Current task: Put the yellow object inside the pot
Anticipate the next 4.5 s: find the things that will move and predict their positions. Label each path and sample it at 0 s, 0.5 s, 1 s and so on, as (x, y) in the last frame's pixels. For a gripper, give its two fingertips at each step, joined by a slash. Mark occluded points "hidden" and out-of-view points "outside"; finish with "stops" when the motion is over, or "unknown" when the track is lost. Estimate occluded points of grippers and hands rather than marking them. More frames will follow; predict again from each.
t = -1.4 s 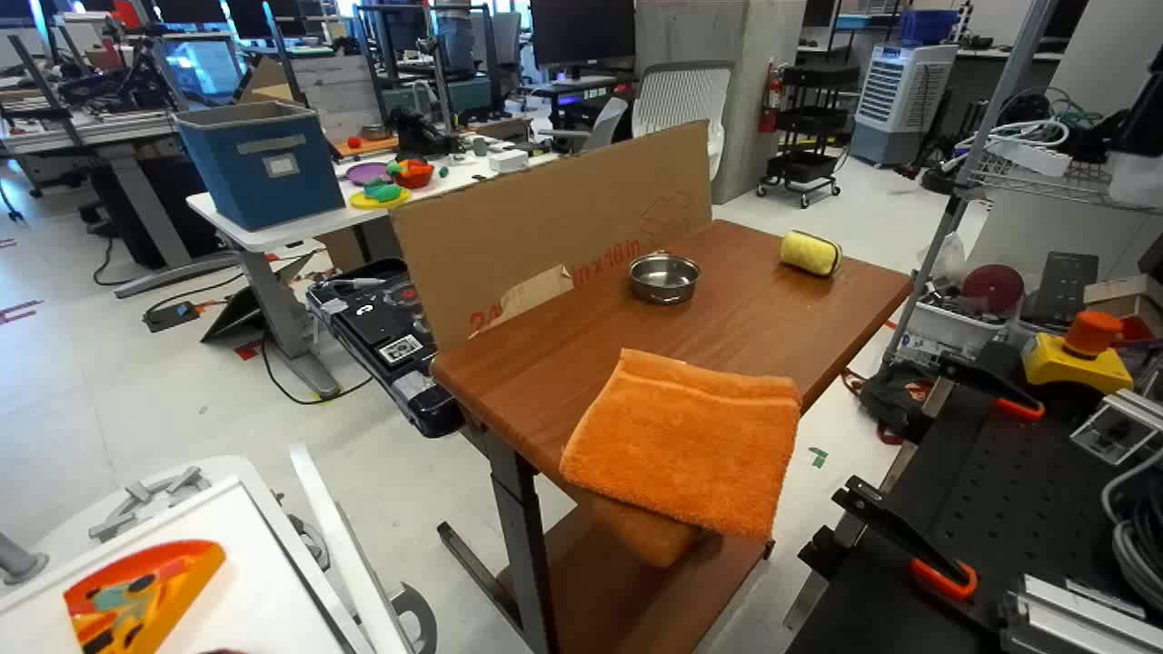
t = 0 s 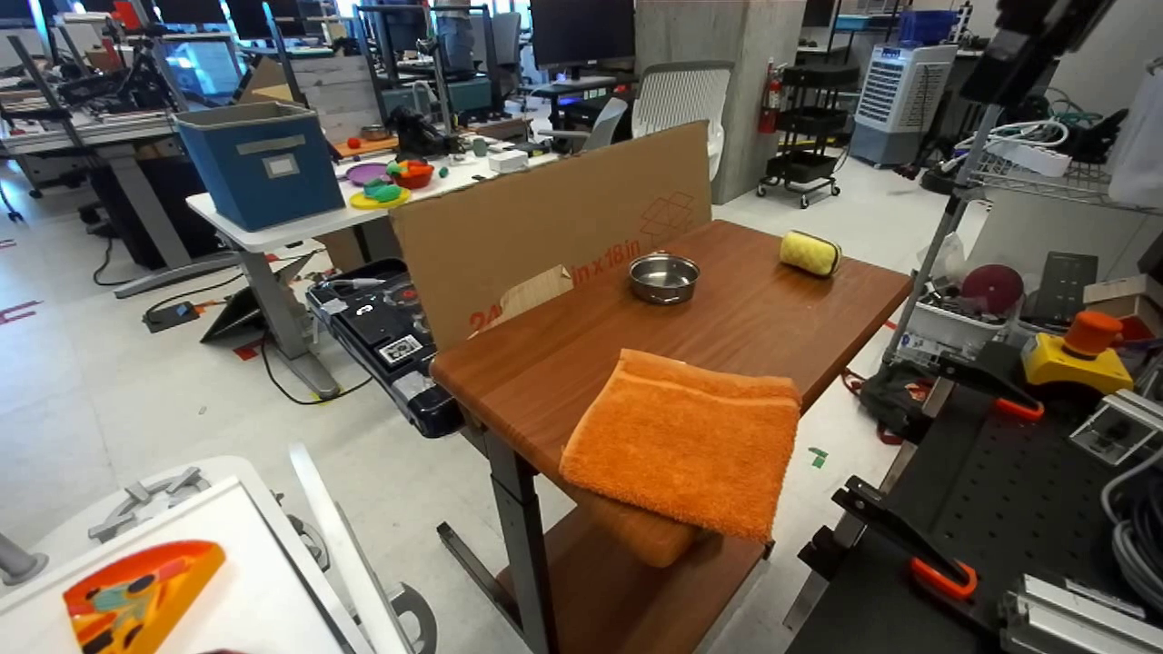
yellow sponge: (810, 254) (810, 254) (810, 254) (810, 254) (810, 254) (784, 245) (749, 233) (701, 222) (663, 247) (657, 260)
gripper: (1003, 105)/(978, 101) (930, 109)/(891, 108) (893, 166)/(851, 169) (878, 208)/(837, 218) (844, 223)/(807, 237) (821, 251)/(791, 263) (786, 247)/(777, 250) (693, 221)/(688, 222) (659, 250)/(653, 252) (652, 262)/(646, 264)

